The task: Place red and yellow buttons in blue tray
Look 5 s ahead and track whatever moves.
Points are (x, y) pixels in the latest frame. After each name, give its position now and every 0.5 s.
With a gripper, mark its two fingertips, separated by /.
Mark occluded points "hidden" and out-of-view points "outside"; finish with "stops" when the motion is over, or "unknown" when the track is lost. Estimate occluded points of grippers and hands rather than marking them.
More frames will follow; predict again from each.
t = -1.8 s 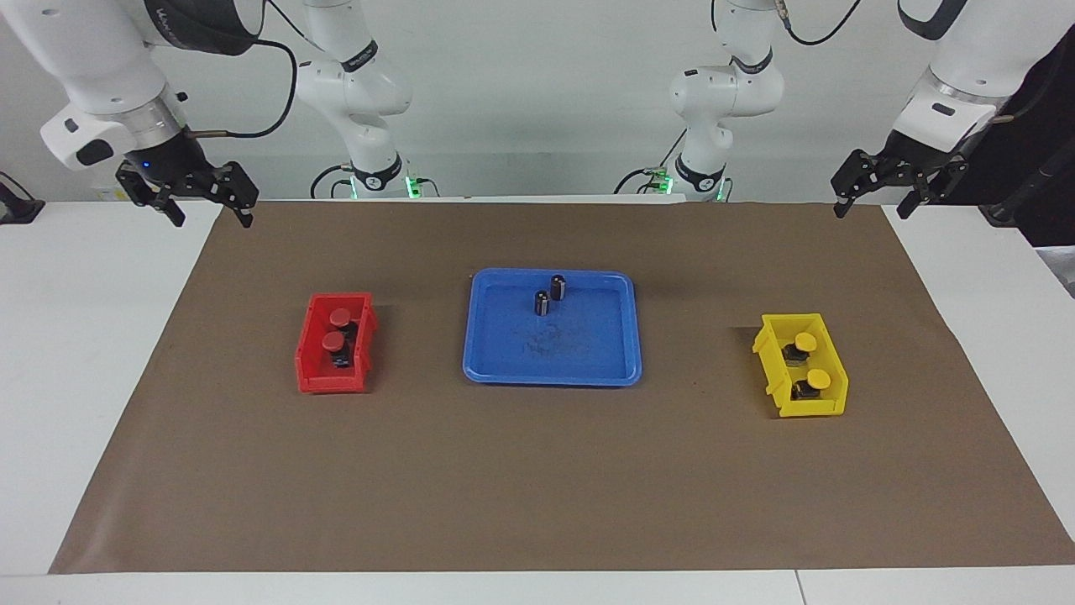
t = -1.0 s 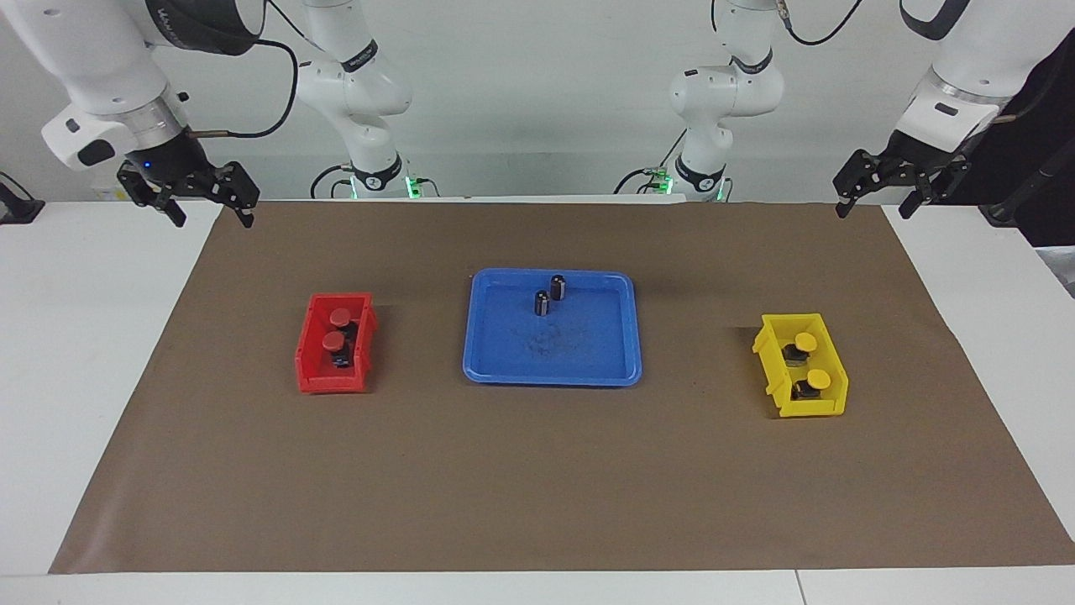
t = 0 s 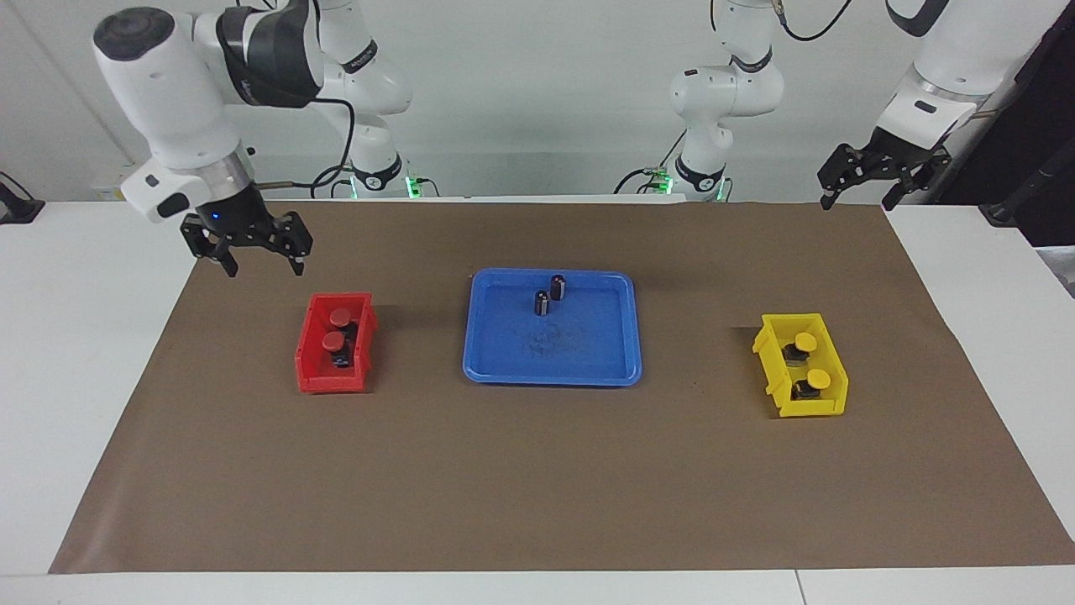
red push button: (336, 348) (336, 348) (336, 348) (336, 348) (336, 348) (336, 348) (336, 348) (352, 342) (421, 336) (511, 340) (536, 340)
yellow push button: (811, 385) (811, 385) (811, 385) (811, 385) (811, 385) (811, 385) (811, 385) (816, 384) (831, 376) (816, 354) (743, 344)
robot's left gripper: (830, 205)/(888, 205) (718, 257)/(771, 256) (645, 285)/(694, 284) (766, 327)/(815, 325) (802, 382)/(841, 379) (816, 389)/(853, 385) (807, 392)/(843, 388) (811, 394)/(830, 391) (839, 380)/(860, 378) (830, 350)/(853, 348) (731, 349)/(753, 344)
robot's right gripper: (234, 271)/(296, 271) (285, 331)/(335, 331) (306, 343)/(344, 343) (311, 343)/(346, 343) (314, 346)/(348, 346) (316, 349)/(347, 349) (321, 349)/(342, 349) (309, 333)/(333, 332) (425, 335)/(449, 337) (518, 342)/(538, 344) (527, 342)/(548, 344)

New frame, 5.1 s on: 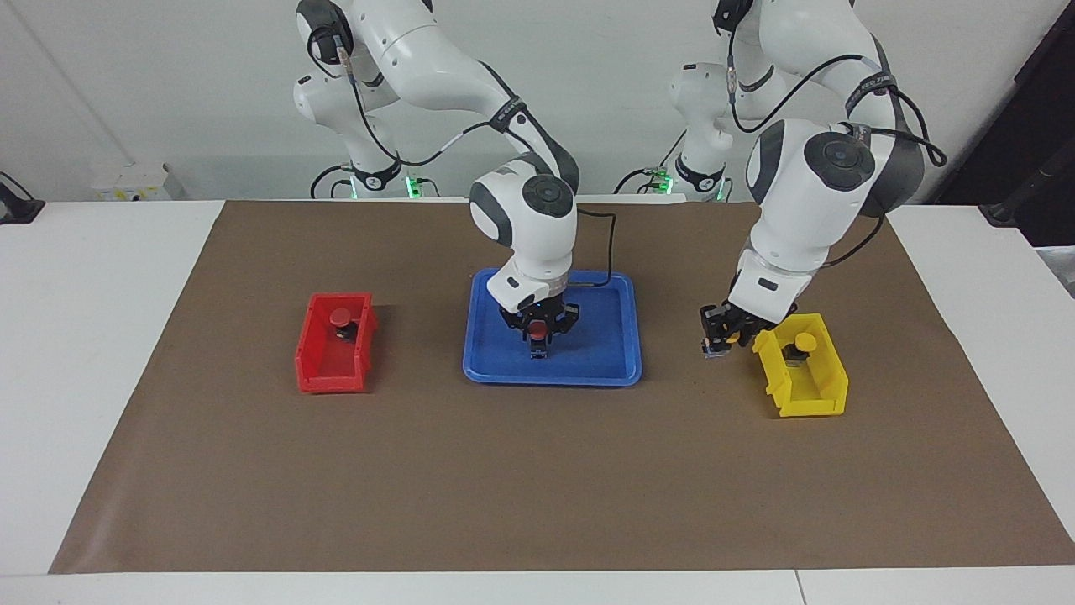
red push button: (343, 324) (343, 324) (343, 324) (343, 324) (343, 324) (343, 324) (343, 324) (350, 321) (367, 315) (417, 313) (494, 336)
yellow push button: (722, 343) (643, 338) (602, 335) (597, 343) stops
robot's left gripper: (719, 348)/(741, 344) (642, 348)/(662, 344) (589, 343)/(608, 339) (581, 342)/(613, 337) (608, 317)/(656, 311) (772, 298)/(827, 297) (846, 271)/(904, 271) (850, 270)/(908, 271) (852, 272)/(910, 272) (823, 342)/(872, 342) (801, 353)/(837, 353)
robot's right gripper: (524, 339)/(546, 341) (446, 332)/(488, 338) (328, 324)/(372, 328) (317, 328)/(355, 329) (320, 323)/(356, 325) (315, 322)/(349, 324) (318, 322)/(350, 324) (326, 323)/(348, 324) (310, 306)/(332, 307) (414, 313)/(438, 314) (481, 336)/(502, 338)

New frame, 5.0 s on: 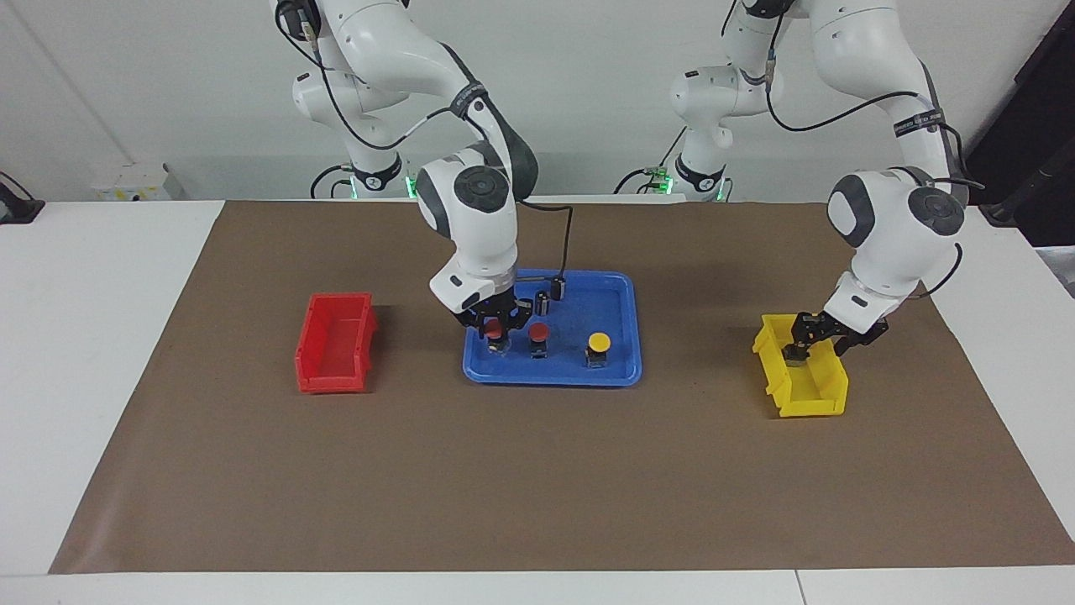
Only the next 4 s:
yellow push button: (800, 346) (800, 346) (805, 349) (766, 337) (690, 329) (625, 323) stops
robot's left gripper: (802, 353)/(838, 354) (792, 349)/(826, 348) (796, 350)/(815, 348) (777, 328)/(801, 327) (656, 339)/(677, 338) (610, 321)/(630, 320) (609, 324)/(628, 323) (601, 317)/(645, 315) (694, 293)/(747, 295)
robot's right gripper: (482, 336)/(502, 337) (478, 336)/(500, 337) (446, 332)/(496, 337) (302, 289)/(359, 301) (198, 215)/(262, 224) (183, 218)/(246, 224) stops

